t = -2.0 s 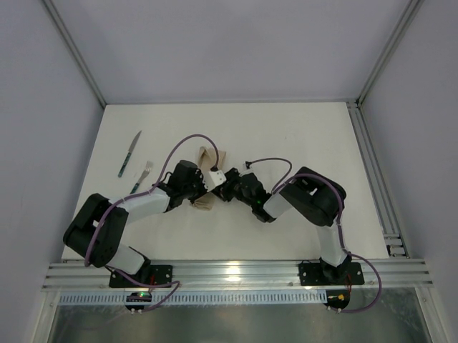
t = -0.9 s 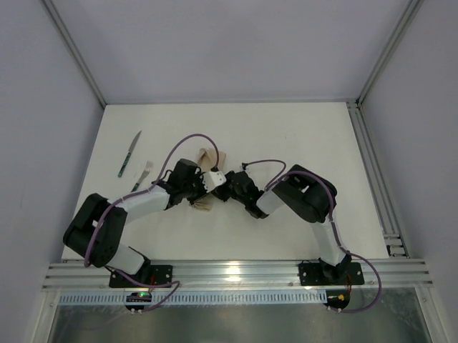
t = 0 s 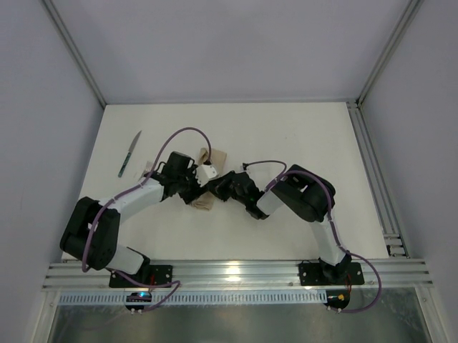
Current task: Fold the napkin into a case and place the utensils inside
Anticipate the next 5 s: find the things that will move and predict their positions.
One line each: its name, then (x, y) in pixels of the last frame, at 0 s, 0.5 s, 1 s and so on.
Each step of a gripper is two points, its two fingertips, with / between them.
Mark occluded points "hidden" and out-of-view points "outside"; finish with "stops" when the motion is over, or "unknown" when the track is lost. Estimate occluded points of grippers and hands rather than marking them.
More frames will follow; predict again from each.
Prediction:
beige cloth napkin: (208, 179) (209, 178) (210, 177) (210, 177) (210, 176) (207, 175) (207, 175) (210, 178) (216, 188) stops
robot's left gripper: (193, 186)/(198, 197) (199, 190)/(199, 191) (198, 189)/(198, 189) (198, 187)/(198, 187) (199, 185)/(199, 185) (197, 186)/(197, 186) (198, 189)/(198, 189) (199, 191)/(199, 192) (198, 204)/(198, 204) stops
robot's right gripper: (204, 184)/(204, 184) (205, 183)/(205, 183) (205, 181)/(208, 186) (203, 189)/(203, 189) (200, 190)/(200, 190) (196, 187)/(196, 187) (207, 190)/(207, 190) (235, 177)/(239, 180) (233, 152)/(248, 151) (208, 156)/(222, 153) (214, 166)/(215, 165)

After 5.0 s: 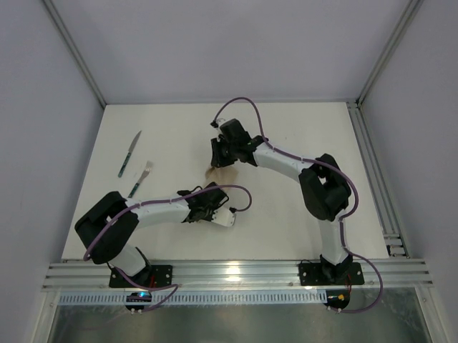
beige cloth napkin: (217, 190) (218, 194) stops
robot's left gripper: (197, 204)/(197, 205) (197, 205)/(197, 205) (199, 202)/(198, 208) (203, 209)/(201, 222) (204, 207)/(204, 219) (202, 205)/(202, 205) (201, 199)/(201, 199) (202, 199)/(202, 199) (202, 198)/(202, 200) (202, 199)/(202, 207) (209, 200)/(209, 215)
robot's right gripper: (212, 166)/(215, 165) (240, 176)/(240, 176) (244, 182)/(244, 182) (244, 182)/(244, 182) (244, 182)/(244, 182) (247, 184)/(247, 184) (250, 184)/(250, 184) (252, 186)/(261, 185) (240, 175)/(242, 174) (232, 190)/(232, 190) (231, 190)/(231, 190)

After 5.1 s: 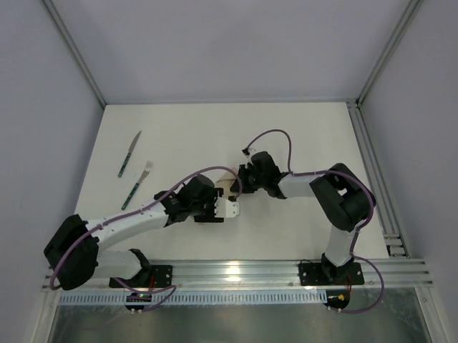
robot's left gripper: (211, 198)/(211, 213) (225, 195)/(225, 211) (224, 205)/(224, 205) (221, 204)/(221, 204) (221, 205)/(221, 205) (222, 203)/(222, 203) (222, 202)/(222, 202) (224, 204)/(224, 217) (198, 194)/(202, 210) (200, 202)/(202, 210) (200, 199)/(200, 199)
robot's right gripper: (231, 190)/(231, 190) (231, 190)/(231, 190) (232, 189)/(232, 189) (239, 175)/(248, 175) (243, 196)/(257, 203) (227, 189)/(237, 200) (222, 192)/(225, 198) (225, 196)/(225, 197) stops

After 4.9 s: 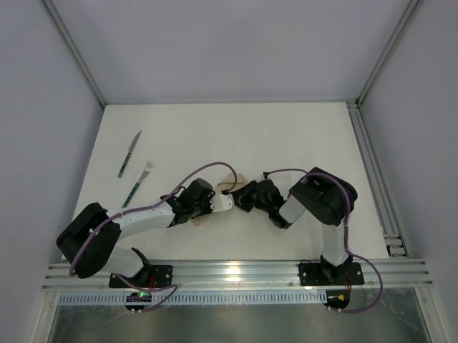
beige cloth napkin: (218, 198) (218, 197) (218, 197) (218, 197) (218, 197) (219, 196) (219, 195) (220, 195) (221, 194) (228, 190) (241, 183)
robot's left gripper: (200, 202)/(200, 202) (201, 198)/(201, 200) (203, 205)/(203, 219) (209, 197)/(209, 197) (209, 205)/(209, 205) (208, 210)/(208, 210) (208, 197)/(208, 198) (204, 204)/(205, 204) (199, 197)/(199, 198) (187, 188)/(188, 189) (181, 185)/(182, 186)
robot's right gripper: (226, 195)/(226, 196) (226, 194)/(227, 195) (226, 194)/(227, 195) (226, 194)/(226, 194) (226, 193)/(226, 194) (227, 193)/(227, 193) (227, 192)/(227, 193) (228, 192)/(228, 193) (229, 191)/(229, 192) (234, 181)/(235, 182) (244, 171)/(245, 172)

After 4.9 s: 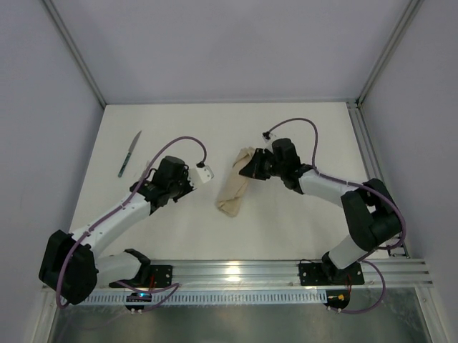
beige cloth napkin: (236, 182) (269, 186) (299, 196) (287, 196) (266, 198) (264, 195) (264, 194) (264, 195) (259, 199) (257, 197) (250, 200)
robot's left gripper: (182, 185)/(183, 186) (178, 185)/(179, 186) (175, 183)/(176, 184) (170, 177)/(172, 179) (165, 174)/(167, 176) (162, 172)/(164, 175) (174, 166)/(178, 170) (221, 171)/(227, 181) (230, 173)/(239, 184) (237, 179)/(237, 179) (223, 193)/(223, 193)
robot's right gripper: (241, 173)/(242, 173) (265, 175)/(266, 175) (301, 178)/(302, 178) (287, 173)/(288, 172) (257, 194)/(258, 192) (224, 210)/(236, 198) (258, 186)/(263, 184) (275, 204)/(275, 204) (266, 212)/(266, 212) (266, 210)/(266, 210) (263, 205)/(266, 204)

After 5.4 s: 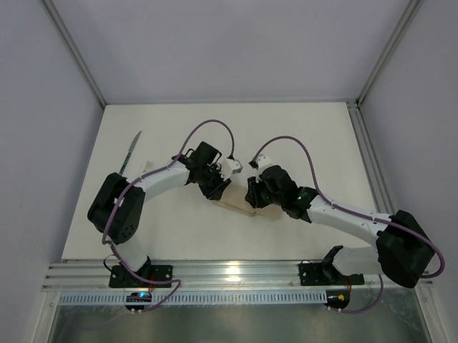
green-handled fork: (137, 185) (137, 185) (137, 185) (137, 185) (137, 185) (137, 185) (137, 185) (137, 185) (162, 182) (201, 178) (239, 174)
robot's left gripper: (218, 195)/(220, 199) (213, 192)/(214, 194) (210, 202)/(215, 208) (211, 201)/(216, 205) (216, 191)/(222, 197) (219, 206)/(220, 207) (214, 207)/(217, 213) (161, 161)/(173, 169) (128, 188)/(141, 194) (138, 186)/(138, 186) (205, 163)/(205, 164)
robot's right gripper: (246, 198)/(250, 196) (231, 195)/(235, 192) (225, 200)/(231, 197) (227, 204)/(227, 204) (228, 204)/(231, 202) (267, 214)/(267, 214) (268, 214)/(268, 214) (260, 182)/(266, 181) (258, 193)/(265, 190) (259, 194)/(267, 191) (280, 193)/(288, 194)

